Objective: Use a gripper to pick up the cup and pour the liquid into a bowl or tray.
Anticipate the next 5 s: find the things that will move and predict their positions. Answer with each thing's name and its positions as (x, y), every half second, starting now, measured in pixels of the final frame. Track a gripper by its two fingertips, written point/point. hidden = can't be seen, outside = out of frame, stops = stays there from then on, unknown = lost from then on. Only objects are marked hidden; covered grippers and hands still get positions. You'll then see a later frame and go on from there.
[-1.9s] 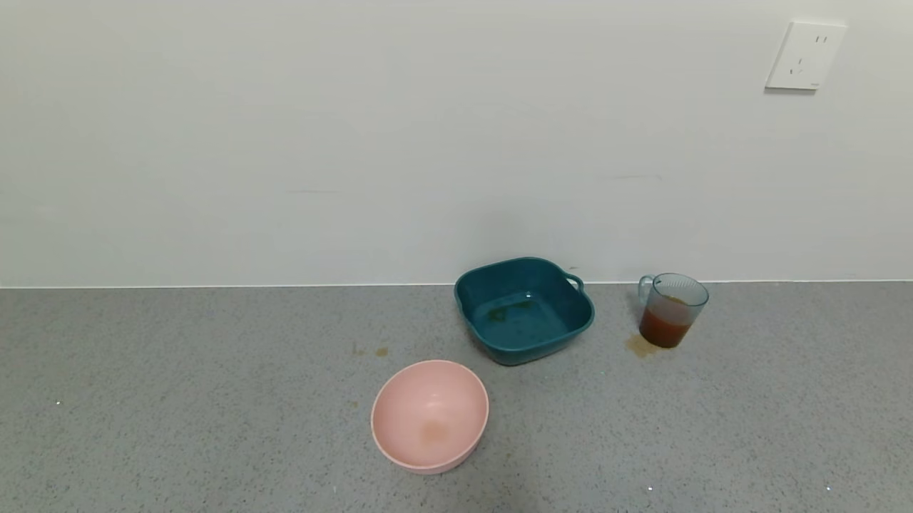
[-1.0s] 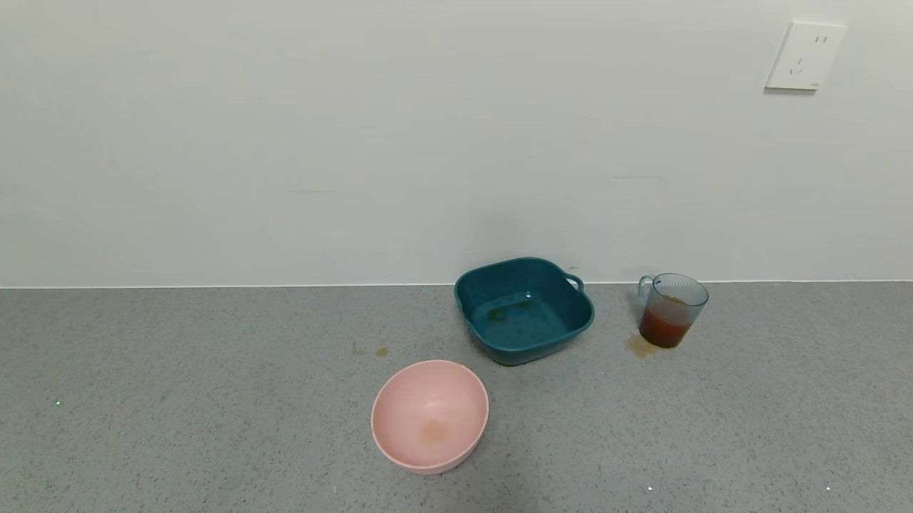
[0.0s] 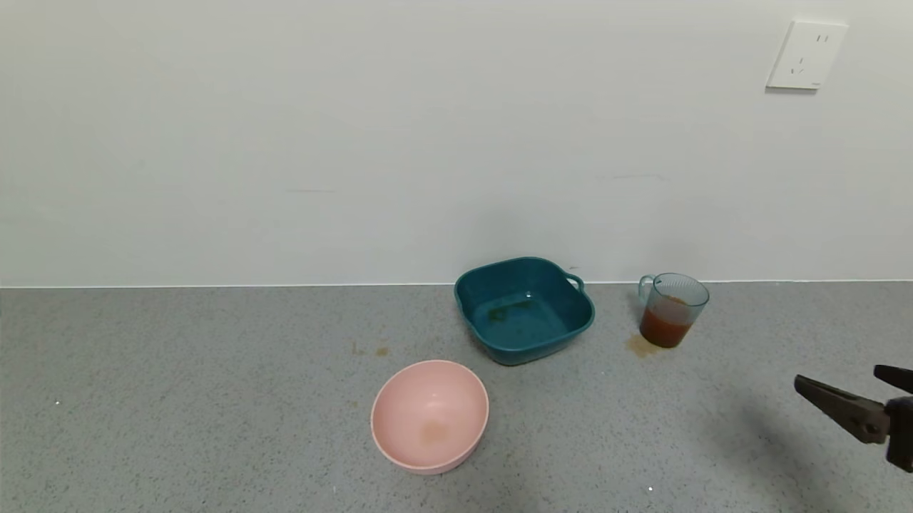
robot's right gripper: (810, 388)/(890, 376) (727, 367)/(793, 359) (685, 356)/(743, 349) (664, 340)/(717, 334) (657, 336)/(708, 329) (652, 336)/(703, 329) (647, 327)/(697, 321) (643, 318)/(692, 312) (643, 313)/(691, 308) (649, 310)/(688, 306) (650, 309)/(688, 306)

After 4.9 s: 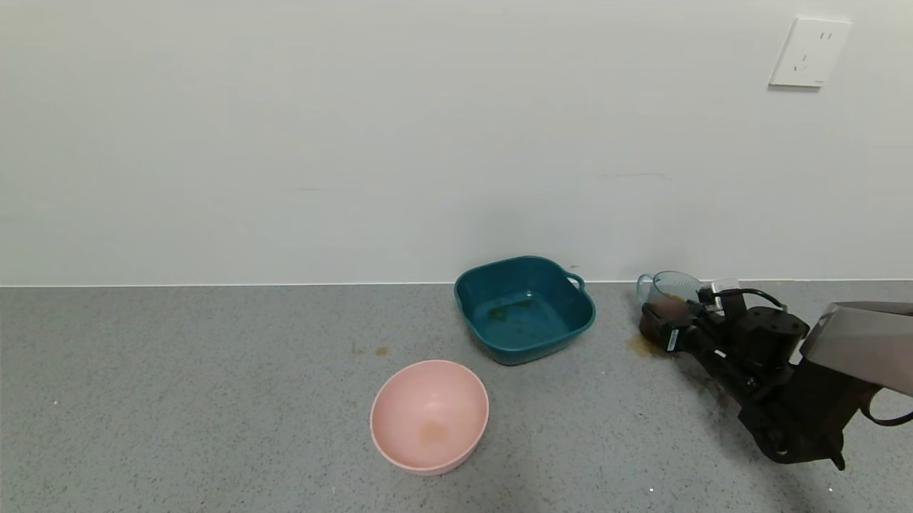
translucent blue cup with handle: (669, 306) (671, 301) (673, 291) (676, 261) (652, 233) (608, 219) (578, 219) (551, 222) (524, 225) (511, 244) (499, 262)
robot's right gripper: (650, 310)/(688, 306) (650, 309)/(688, 305) (652, 295)/(691, 291) (653, 262)/(695, 257) (627, 235)/(670, 227) (585, 225)/(629, 212) (540, 231)/(585, 213) (508, 242)/(555, 221) (499, 240)/(547, 217) (489, 256)/(536, 231) (476, 277)/(524, 249)

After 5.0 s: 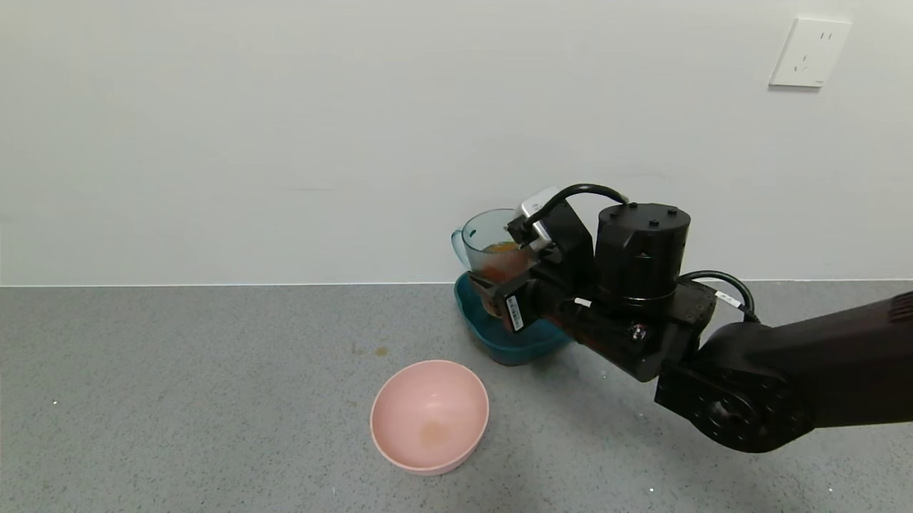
translucent blue cup with handle: (499, 262) (500, 274) (501, 287) (502, 297) (500, 302) (499, 307) (500, 318) (502, 332) (498, 344) (491, 359) (490, 364)
robot's right gripper: (476, 277)/(524, 249) (481, 292)/(528, 262) (484, 306)/(530, 274) (482, 311)/(527, 277) (481, 313)/(525, 279) (481, 315)/(527, 279) (482, 350)/(523, 309) (485, 357)/(525, 313) (484, 364)/(523, 318) (477, 378)/(515, 327) (484, 392)/(519, 340)

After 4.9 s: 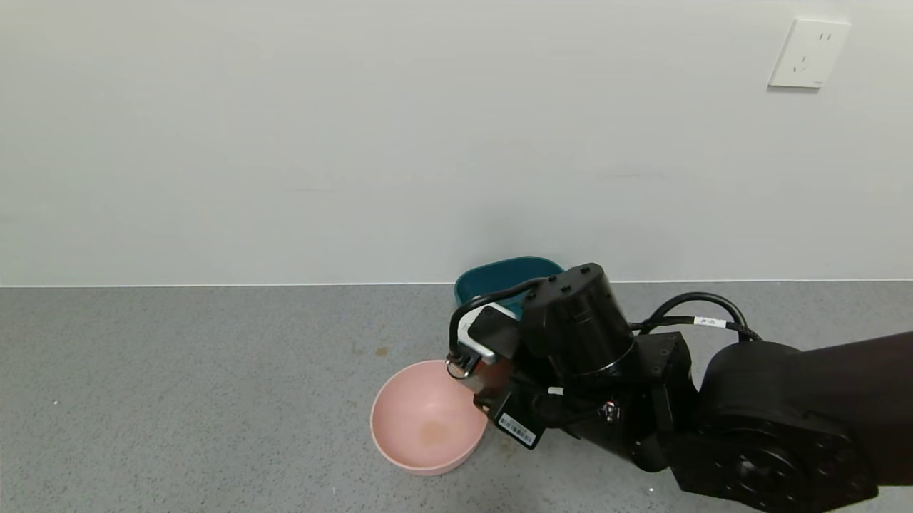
translucent blue cup with handle: (491, 366) (485, 353) (478, 356) (470, 359) (463, 360) (466, 359) (467, 358) (465, 358) (463, 359) (460, 365) (455, 370)
robot's right gripper: (484, 394)/(519, 342) (479, 380)/(515, 329) (476, 383)/(509, 331) (474, 393)/(496, 335) (481, 384)/(496, 324) (488, 377)/(498, 318) (496, 368)/(502, 310) (500, 363)/(500, 305) (507, 352)/(500, 295) (511, 356)/(496, 301) (511, 346)/(485, 294)

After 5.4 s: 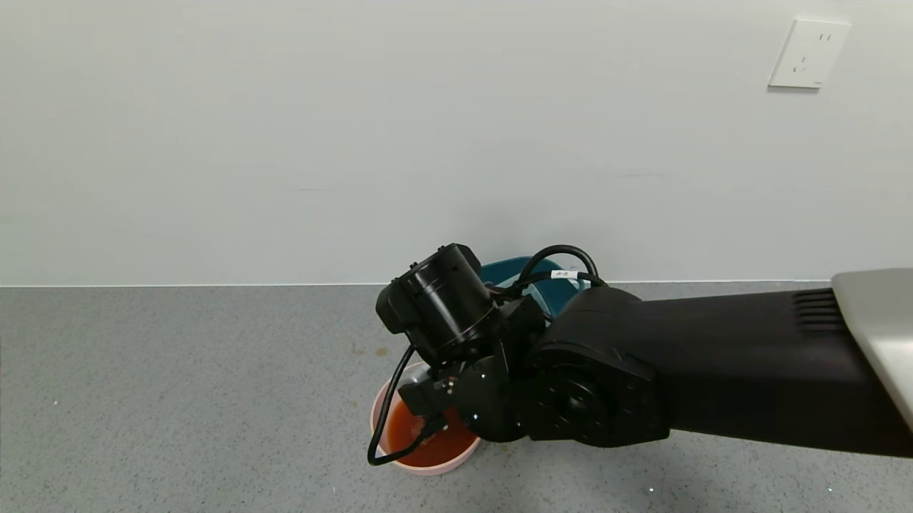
translucent blue cup with handle: (454, 372) (452, 364) (452, 332) (470, 284) (521, 262) (582, 256) (638, 237) (693, 219) (704, 230) (692, 269) (675, 297)
robot's right gripper: (510, 345)/(480, 295) (513, 342)/(476, 297) (496, 324)/(477, 268) (492, 302)/(500, 242) (509, 292)/(546, 244) (582, 291)/(628, 249) (635, 268)/(688, 239) (669, 222)/(725, 213) (672, 230)/(724, 225) (668, 275)/(714, 270) (653, 299)/(695, 296)

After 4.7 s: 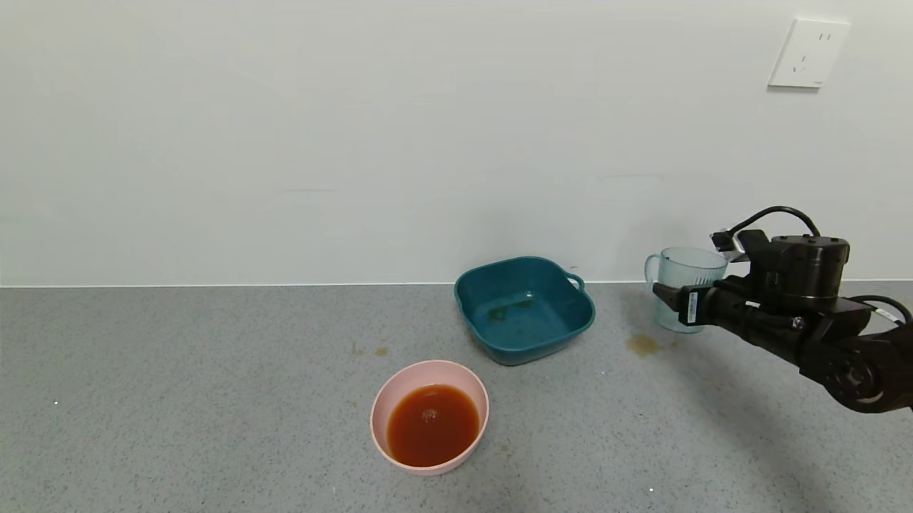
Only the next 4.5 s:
translucent blue cup with handle: (686, 289) (665, 302) (655, 296) (649, 300) stops
robot's right gripper: (662, 290)/(706, 286) (645, 302)/(685, 299) (634, 295)/(673, 293) (627, 298)/(670, 295) (626, 297)/(673, 294) (638, 298)/(691, 294) (697, 279)/(763, 269) (823, 320)/(906, 299) outside outside

